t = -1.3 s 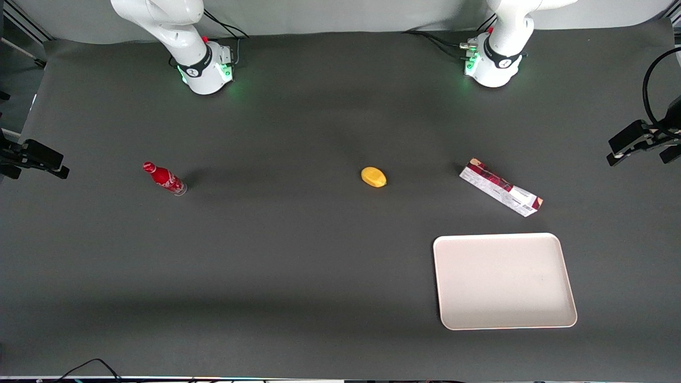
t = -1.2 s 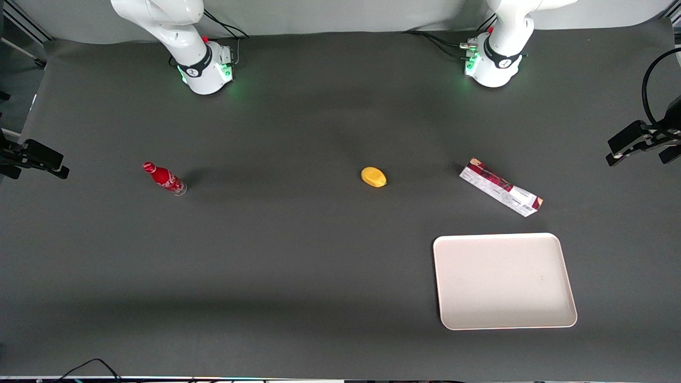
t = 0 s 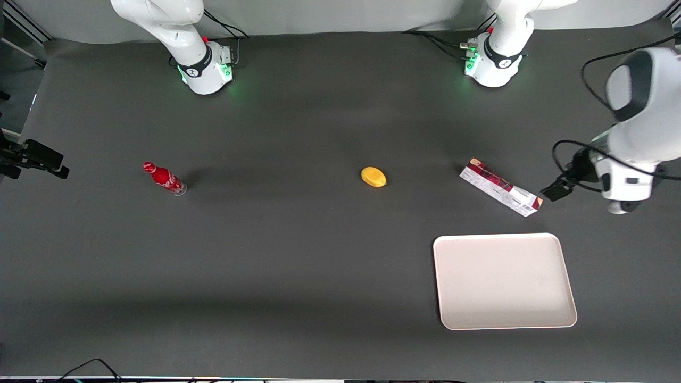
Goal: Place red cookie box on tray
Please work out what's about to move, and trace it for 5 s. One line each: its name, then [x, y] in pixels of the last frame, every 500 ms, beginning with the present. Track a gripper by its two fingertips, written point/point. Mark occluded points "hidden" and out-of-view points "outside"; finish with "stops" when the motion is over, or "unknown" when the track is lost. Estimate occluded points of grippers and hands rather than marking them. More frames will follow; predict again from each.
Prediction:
red cookie box: [501, 188] [501, 188] [501, 188] [501, 188] [501, 188] [504, 190] [527, 191] [574, 211] [599, 260] [583, 269] [567, 279]
gripper: [546, 193]/[569, 170] [512, 194]/[530, 172] [499, 198]/[516, 177] [493, 200]/[509, 180] [493, 195]/[502, 185] [494, 191]/[496, 189] [520, 195]/[523, 193] [562, 213]/[565, 212] [586, 261]/[590, 260] [563, 275]/[566, 275] [558, 281]/[561, 281]

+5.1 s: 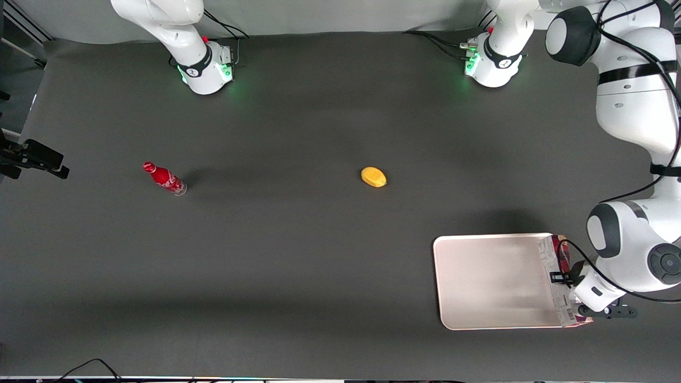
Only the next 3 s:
gripper: [557, 281]/[560, 281] [552, 280]/[555, 280] [547, 282]/[572, 281] [573, 273]/[610, 272] [586, 209]/[630, 206] [591, 157]/[639, 153] [595, 151]/[643, 146]

